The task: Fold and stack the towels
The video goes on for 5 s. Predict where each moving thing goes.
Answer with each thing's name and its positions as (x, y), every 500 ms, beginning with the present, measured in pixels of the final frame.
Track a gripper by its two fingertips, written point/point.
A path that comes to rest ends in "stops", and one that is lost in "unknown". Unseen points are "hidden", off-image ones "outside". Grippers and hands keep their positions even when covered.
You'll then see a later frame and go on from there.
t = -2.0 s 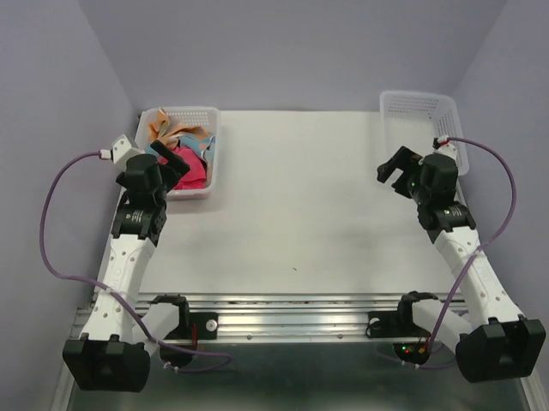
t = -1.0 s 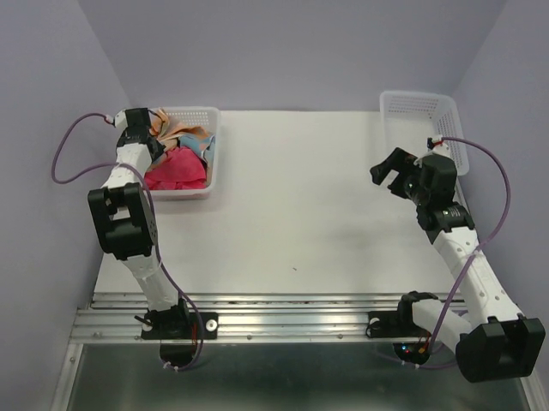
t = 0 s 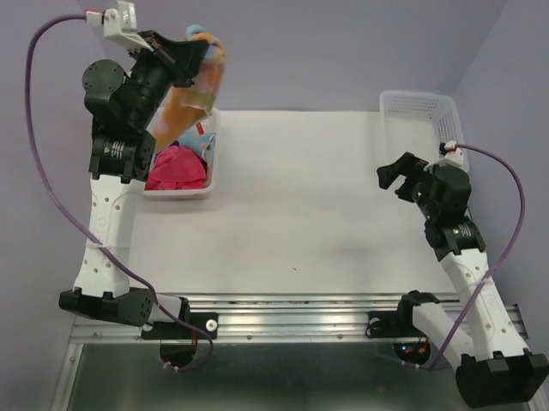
orange polka-dot towel: (190, 94) (325, 160) (326, 209) (319, 218) (319, 218) (316, 218) (314, 217) (310, 214) (301, 208) (283, 223) (280, 227)
robot's left gripper: (202, 40)/(202, 40) (291, 84)/(291, 84) (250, 189)/(271, 185) (275, 225)/(298, 225) (287, 220)/(313, 224) (288, 228)/(306, 232) (286, 232)/(286, 232) (288, 226)/(288, 226) (275, 222)/(275, 222) (233, 223)/(234, 223) (256, 255)/(267, 253)
robot's right gripper: (379, 167)/(405, 177) (395, 173)/(422, 186) (378, 180)/(404, 190) (366, 210)/(391, 222) (370, 228)/(392, 246) (365, 234)/(386, 253) (366, 237)/(386, 256) (379, 242)/(379, 242) (359, 189)/(359, 189) (274, 257)/(291, 251) (298, 230)/(327, 228)

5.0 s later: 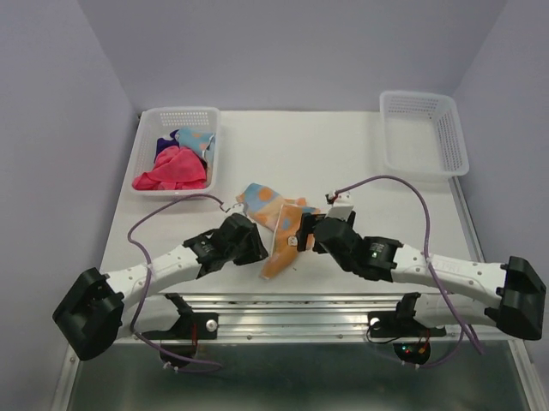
orange polka-dot towel: (280, 227) (281, 228) (282, 229) (283, 228) (285, 229) (285, 229) (285, 228) (287, 223) (287, 182) (288, 171) (292, 205)
robot's left gripper: (256, 255)/(267, 253) (264, 272)/(274, 270) (273, 273)/(279, 273) (277, 276)/(284, 276) (285, 282)/(291, 283) (283, 285)/(289, 286) (284, 286)/(286, 286) (272, 255)/(272, 255) (252, 157)/(252, 157) (239, 134)/(239, 134) (259, 159)/(259, 159)
robot's right gripper: (298, 230)/(327, 228) (269, 197)/(298, 195) (279, 206)/(301, 203) (302, 214)/(322, 213) (316, 227)/(334, 229) (312, 223)/(322, 226) (317, 227)/(318, 227) (325, 214)/(325, 214) (333, 145)/(333, 145) (345, 113)/(345, 113) (344, 157)/(344, 157)

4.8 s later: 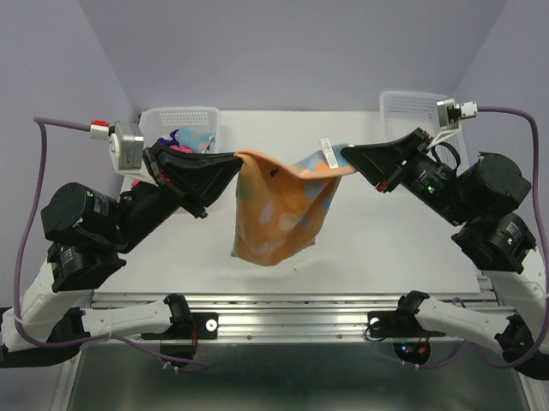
orange polka-dot towel: (283, 201) (305, 211) (303, 201) (301, 192) (300, 193) (300, 208) (300, 212) stops
robot's left gripper: (250, 155)/(250, 155) (259, 150)/(259, 150) (251, 121)/(251, 121) (261, 110)/(261, 110) (260, 140)/(260, 140) (265, 189)/(265, 189) (262, 200)/(262, 200) (262, 213)/(262, 213) (255, 231)/(265, 231) (249, 214)/(274, 214) (249, 184)/(274, 184)
robot's right gripper: (343, 145)/(343, 145) (346, 147)/(346, 147) (340, 127)/(340, 127) (338, 115)/(338, 115) (336, 137)/(336, 137) (339, 193)/(339, 193) (335, 213)/(335, 213) (335, 218)/(335, 218) (329, 235)/(342, 241) (333, 218)/(355, 227) (327, 191)/(351, 195)

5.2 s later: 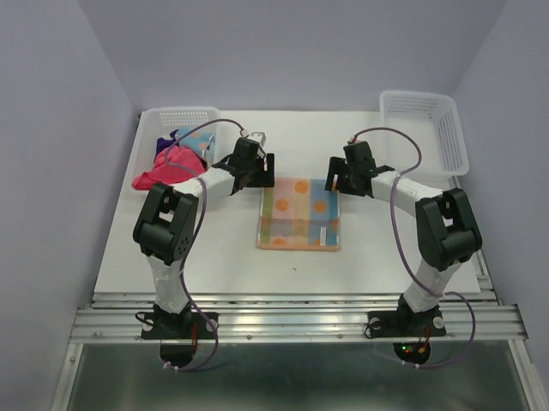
orange polka-dot towel: (299, 214) (299, 214) (299, 214) (300, 214) (300, 217) (300, 222) (300, 231) stops
robot's left gripper: (254, 181)/(274, 181) (258, 179)/(271, 180) (263, 180)/(269, 180) (267, 180)/(267, 180) (266, 183)/(266, 183) (267, 194)/(267, 194) (264, 217)/(264, 217) (263, 229)/(263, 229) (262, 233)/(267, 233) (248, 236)/(272, 235) (238, 232)/(263, 228)
robot's right gripper: (328, 187)/(349, 190) (331, 186)/(347, 189) (334, 185)/(343, 187) (335, 181)/(338, 182) (334, 183)/(334, 183) (338, 193)/(338, 193) (338, 213)/(338, 213) (339, 226)/(339, 226) (339, 231)/(340, 232) (333, 233)/(353, 235) (334, 229)/(357, 234)

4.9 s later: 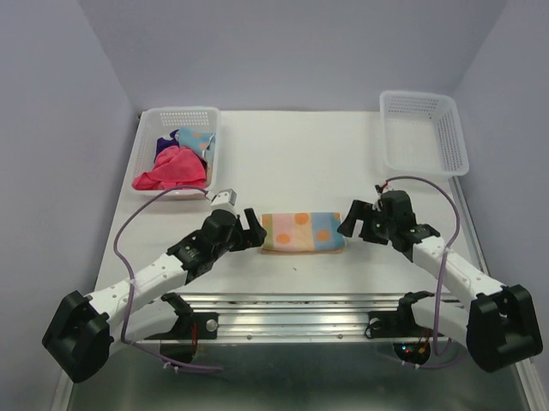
orange polka-dot towel: (302, 233) (302, 233) (301, 231) (309, 230) (342, 218) (386, 205) (419, 190) (424, 166) (420, 161) (414, 155) (410, 151)
robot's left gripper: (240, 235)/(265, 232) (235, 233)/(260, 229) (232, 232)/(258, 229) (231, 230)/(257, 226) (227, 228)/(254, 224) (222, 218)/(250, 213) (217, 209)/(245, 203) (213, 205)/(241, 198) (210, 204)/(238, 198) (208, 201)/(237, 194) (207, 199)/(235, 193)
robot's right gripper: (336, 230)/(359, 235) (330, 235)/(347, 238) (331, 231)/(337, 232) (339, 225)/(339, 225) (379, 205)/(379, 204) (407, 176)/(408, 176) (437, 156)/(437, 156) (441, 121)/(442, 121) (431, 121)/(431, 121) (418, 138)/(419, 138) (419, 130)/(419, 130)

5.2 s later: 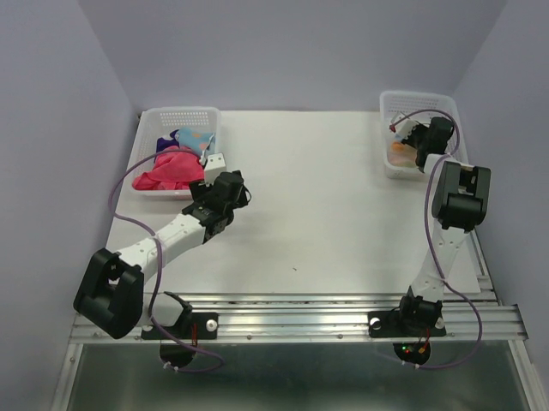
light blue towel with orange dots: (196, 143) (196, 143) (196, 143) (196, 143) (196, 143) (196, 143) (196, 143) (196, 143) (197, 144) (205, 137) (217, 120)
robot's left gripper: (208, 198)/(236, 192) (208, 197)/(236, 191) (206, 195)/(234, 189) (203, 190)/(231, 182) (174, 174)/(200, 158) (166, 171)/(191, 156) (192, 158)/(213, 147) (200, 154)/(207, 151) (202, 154)/(202, 154) (196, 126)/(196, 126) (236, 70)/(236, 70)
robot's right gripper: (419, 129)/(419, 129) (417, 126)/(418, 125) (409, 123)/(420, 109) (408, 118)/(430, 99) (352, 96)/(380, 83) (356, 137)/(380, 145) (361, 156)/(386, 167) (364, 159)/(389, 169) (366, 160)/(391, 170) (368, 163)/(393, 173) (371, 163)/(397, 173)

